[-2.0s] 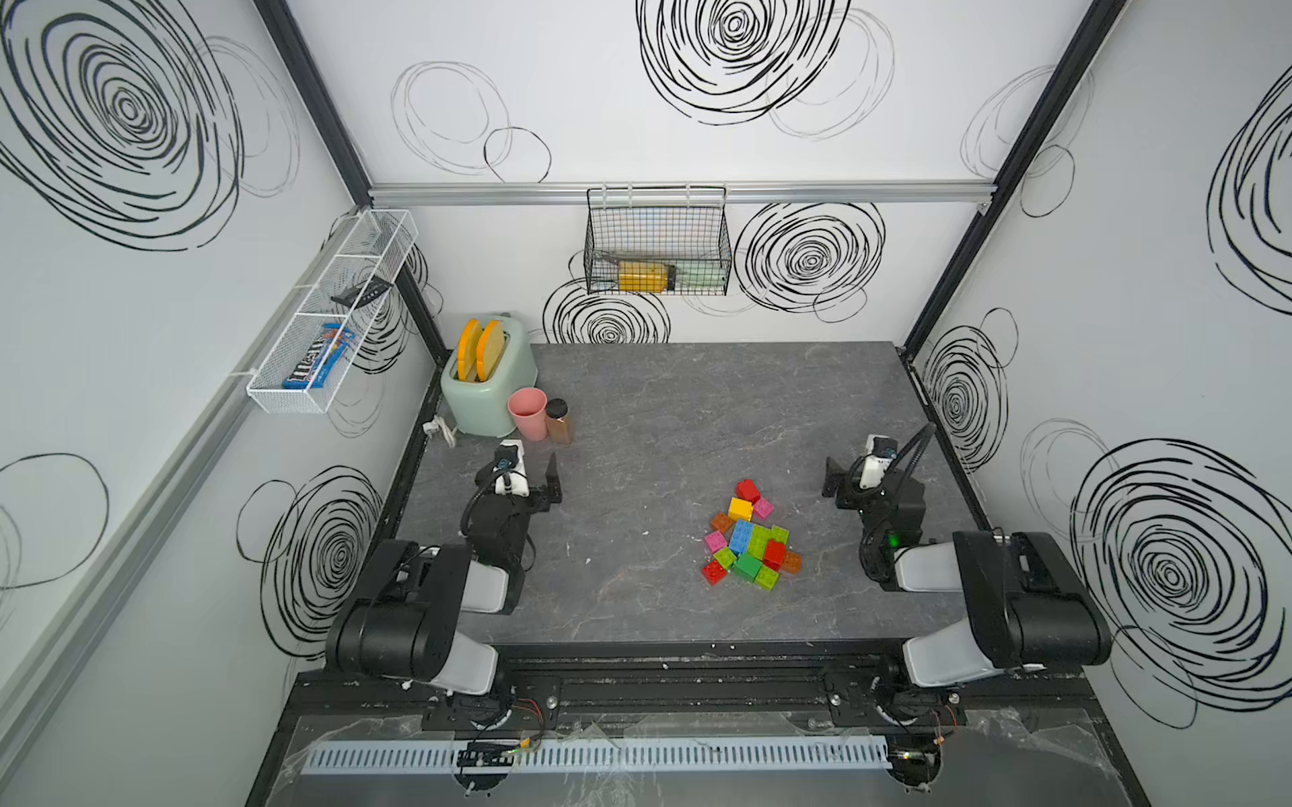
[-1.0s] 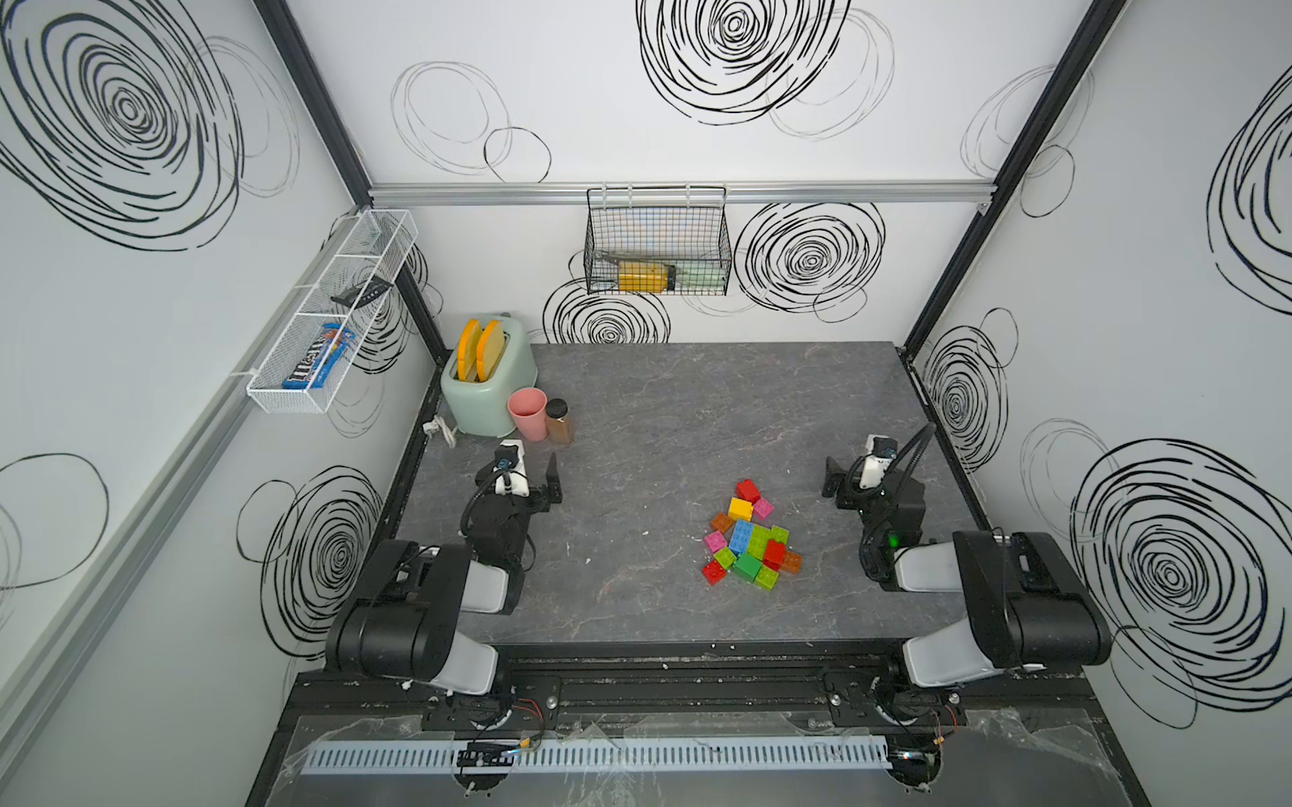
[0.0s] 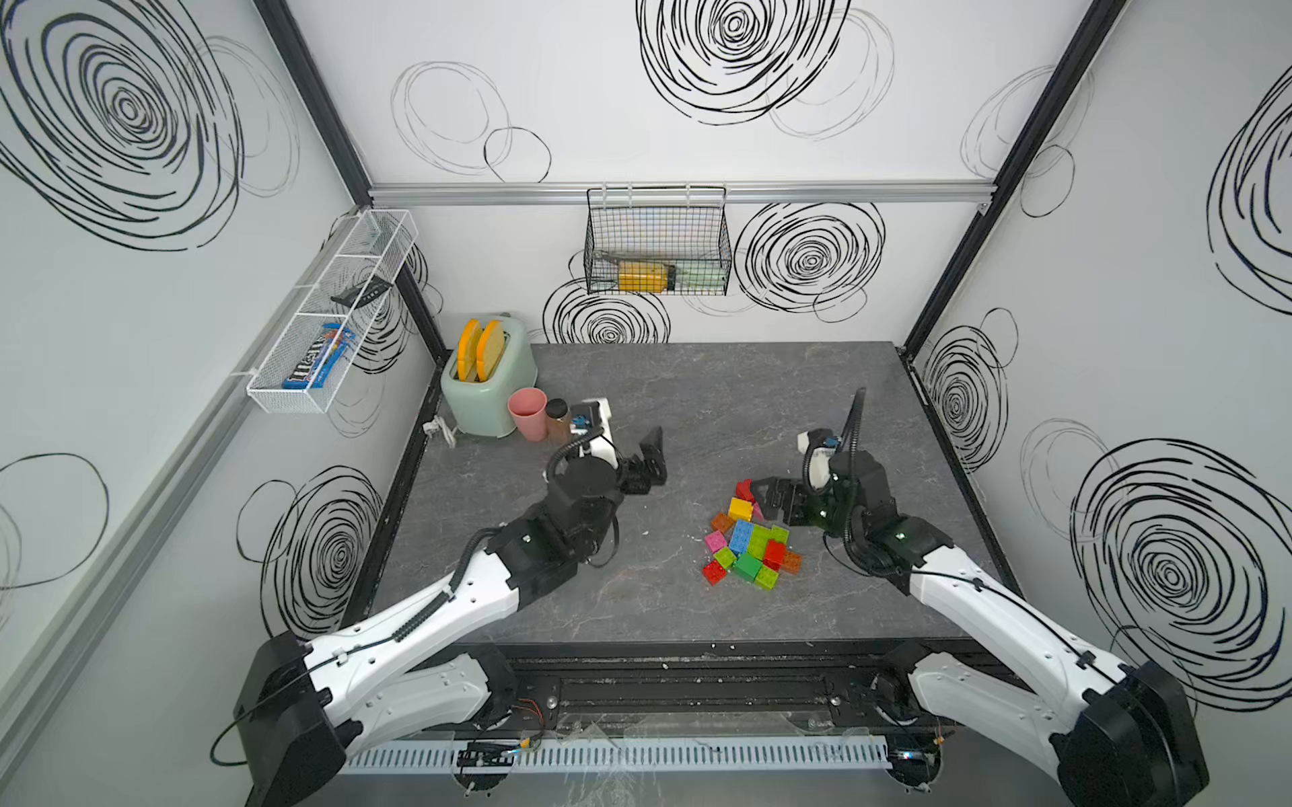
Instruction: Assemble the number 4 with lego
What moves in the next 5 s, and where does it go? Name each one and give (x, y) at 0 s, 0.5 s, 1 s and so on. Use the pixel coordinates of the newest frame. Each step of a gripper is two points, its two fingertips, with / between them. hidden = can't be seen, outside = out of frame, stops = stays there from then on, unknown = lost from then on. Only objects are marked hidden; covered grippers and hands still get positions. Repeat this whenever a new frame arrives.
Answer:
green brick: (747, 565) (747, 565) (747, 565) hidden hidden (719, 547) stops
small lime brick: (725, 557) (725, 557) (725, 557) (696, 545) stops
small lime brick: (765, 577) hidden hidden (739, 579) (738, 578) stops
left gripper: (612, 426)/(658, 428) (630, 488)/(652, 503) (648, 551)/(646, 579) (642, 547)/(638, 575) (639, 545)/(635, 574) (638, 545)/(633, 573) (636, 545)/(632, 573) (635, 545)/(631, 573) stops
right gripper: (753, 488)/(777, 478) (754, 540)/(764, 521) (755, 591)/(751, 563) (720, 577)/(716, 549) (757, 576)/(755, 547) (778, 574)/(778, 546) (779, 571)/(779, 542) (772, 569)/(770, 541) (745, 567)/(733, 544) (737, 574)/(723, 552) (742, 587)/(729, 564)

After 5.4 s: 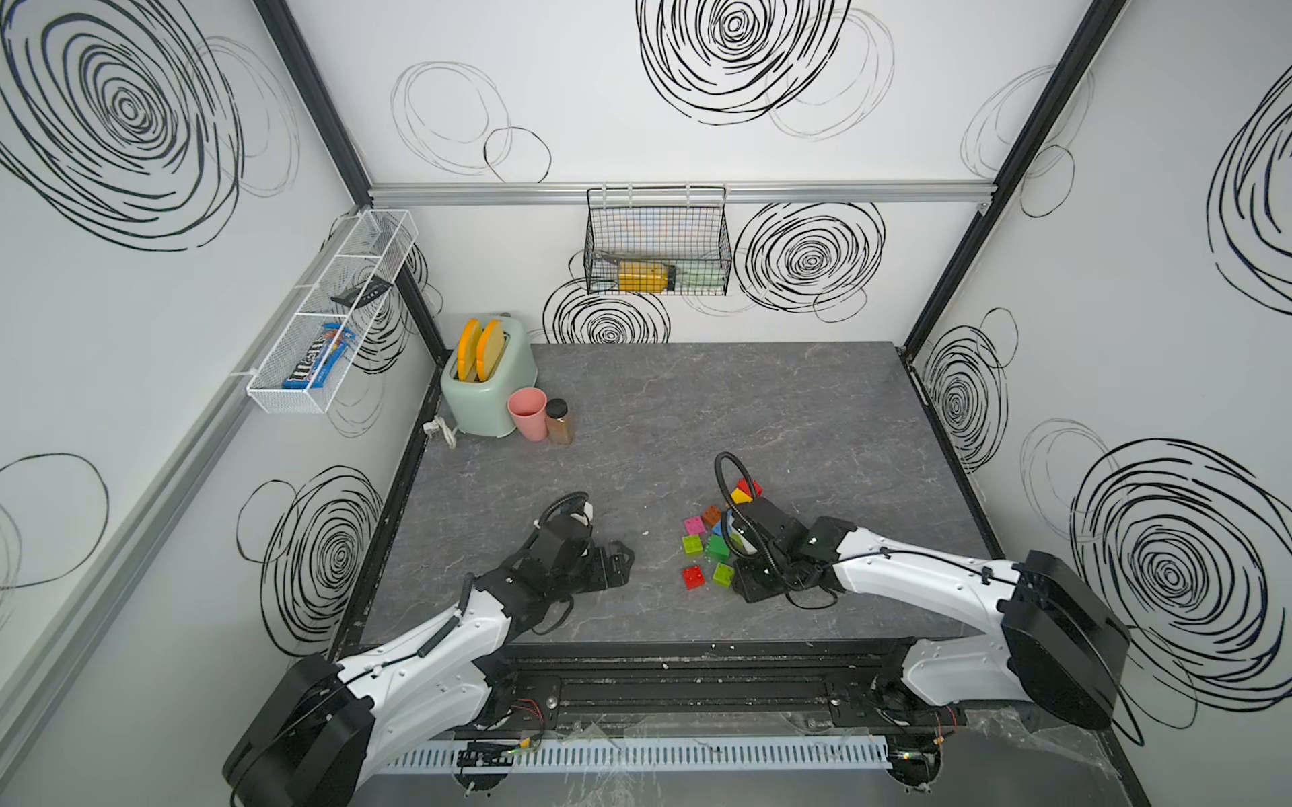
right gripper: (745, 597)/(735, 573) (728, 594)/(706, 569) (727, 582)/(704, 561) (723, 582)/(700, 563) (718, 582)/(695, 564) (711, 578)/(690, 563) (704, 575)/(685, 558) (694, 578)/(677, 558) (684, 587)/(669, 564) (674, 595)/(660, 569) (674, 597)/(660, 571)

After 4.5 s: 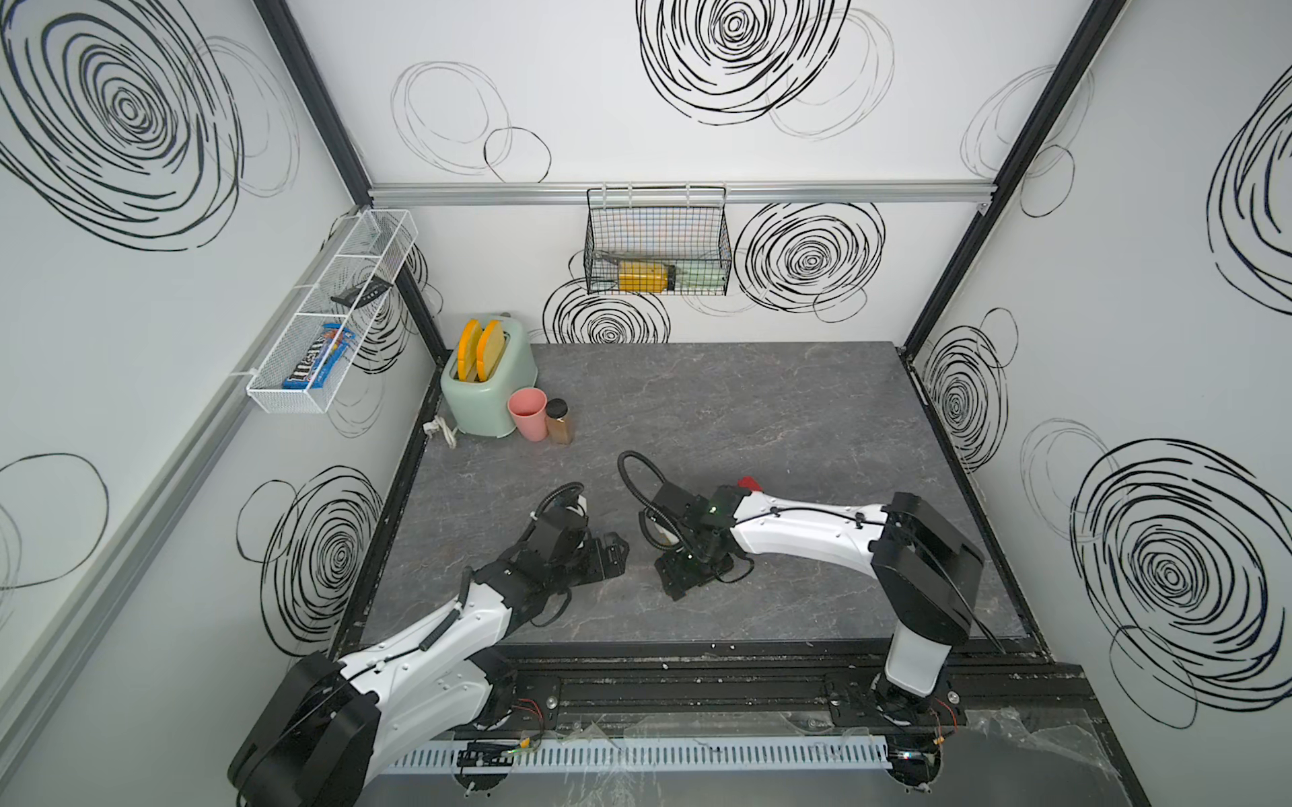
left gripper: (626, 543)/(620, 571) (624, 545)/(618, 575) (624, 547)/(618, 577) (654, 541)/(644, 563) (658, 532)/(648, 552) (662, 523)/(652, 541) (662, 525)/(652, 543) (660, 527)/(650, 545) (655, 530)/(645, 548) stops
right gripper: (674, 595)/(660, 569) (674, 597)/(660, 571) (674, 591)/(660, 565) (707, 512)/(694, 498) (696, 518)/(684, 503) (686, 525)/(674, 508) (684, 525)/(672, 508) (672, 531)/(658, 512) (667, 531)/(653, 512) (694, 514)/(687, 494) (728, 518)/(724, 496)

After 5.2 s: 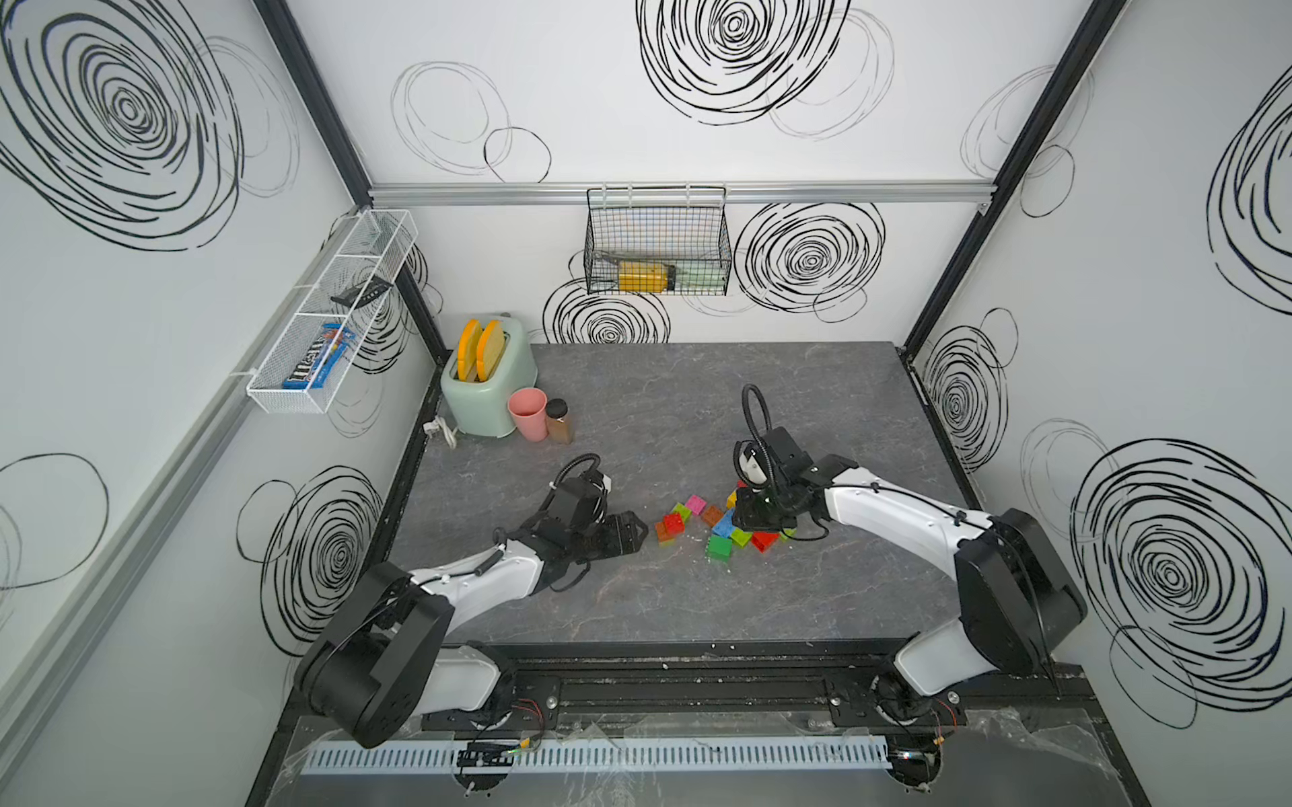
long lime brick: (745, 531) (745, 531) (705, 488) (706, 480) (701, 478) (686, 478) hidden hidden (680, 480) stops
blue brick: (727, 523) (727, 523) (692, 478) hidden (693, 464) stops
yellow brick: (739, 500) (739, 500) hidden (715, 460) stops
small pink brick: (694, 504) (694, 504) (668, 474) hidden hidden hidden hidden (664, 466) stops
brown brick: (711, 514) (711, 514) (684, 466) (679, 453) hidden hidden (678, 448) stops
left gripper: (646, 523)/(638, 547) (642, 525)/(638, 553) (660, 490)/(656, 518) (695, 467)/(688, 492) (704, 476)/(694, 496) (694, 460)/(682, 482) (694, 470)/(677, 491) (692, 477)/(673, 502) (688, 476)/(670, 500) (683, 484)/(667, 507) (677, 481)/(660, 507)
right gripper: (741, 527)/(737, 504) (753, 559)/(749, 533) (715, 508)/(711, 486) (735, 480)/(727, 464) (727, 481)/(717, 468) (714, 481)/(703, 469) (723, 476)/(710, 463) (740, 475)/(724, 459) (747, 481)/(730, 462) stops

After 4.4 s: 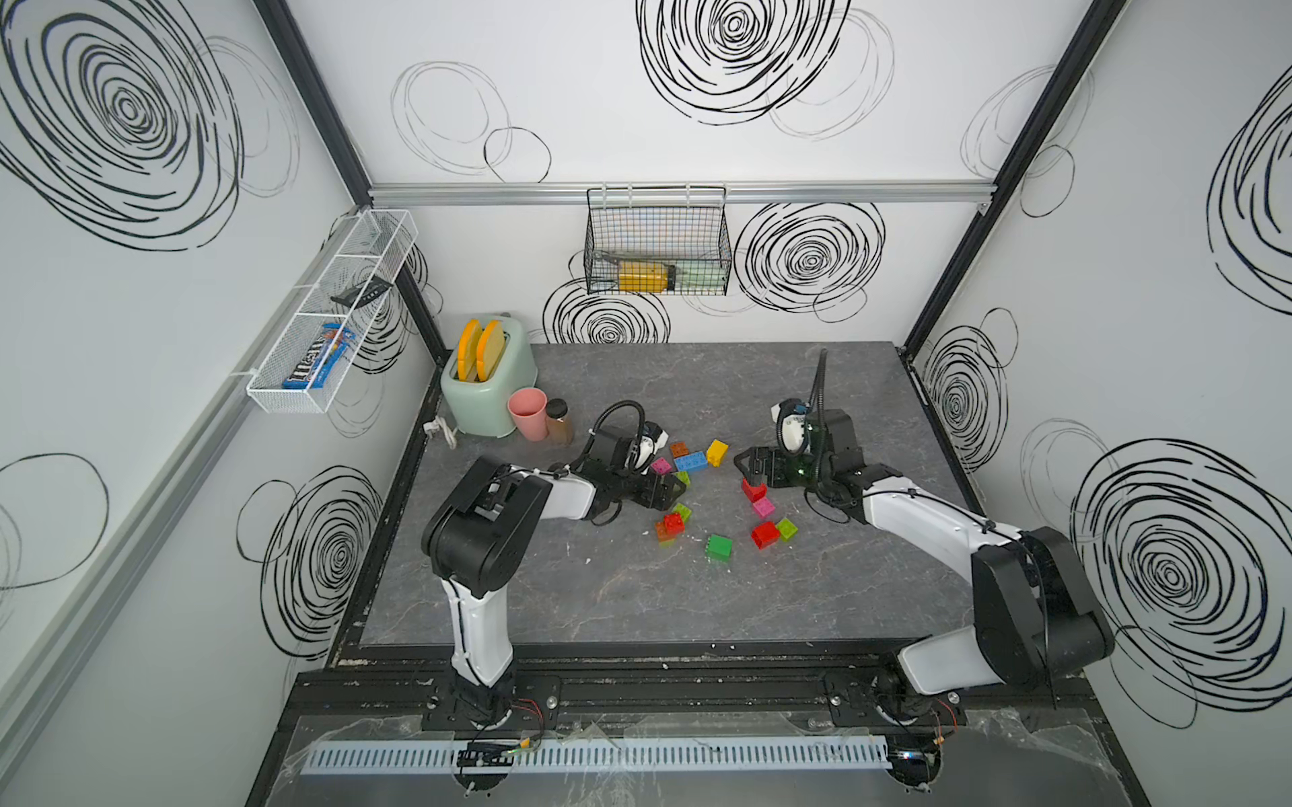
long lime brick: (678, 478) (673, 475) (668, 472) (658, 475) (626, 497) (612, 511) (622, 516) (640, 519) (651, 521) stops
left gripper: (684, 484)/(668, 506) (678, 481)/(661, 507) (671, 478)/(654, 508) (660, 481)/(643, 513) (631, 505)/(619, 534) (617, 519)/(606, 548) (625, 525)/(609, 557) (641, 528)/(618, 568) (651, 531)/(625, 575) stops
right gripper: (753, 482)/(735, 460) (752, 485)/(733, 462) (750, 488)/(732, 464) (744, 504)/(724, 478) (722, 570)/(690, 540) (708, 586)/(675, 553) (708, 557)/(679, 527) (713, 520)/(687, 498) (712, 502)/(687, 486) (701, 512)/(675, 499) (697, 518)/(670, 506)

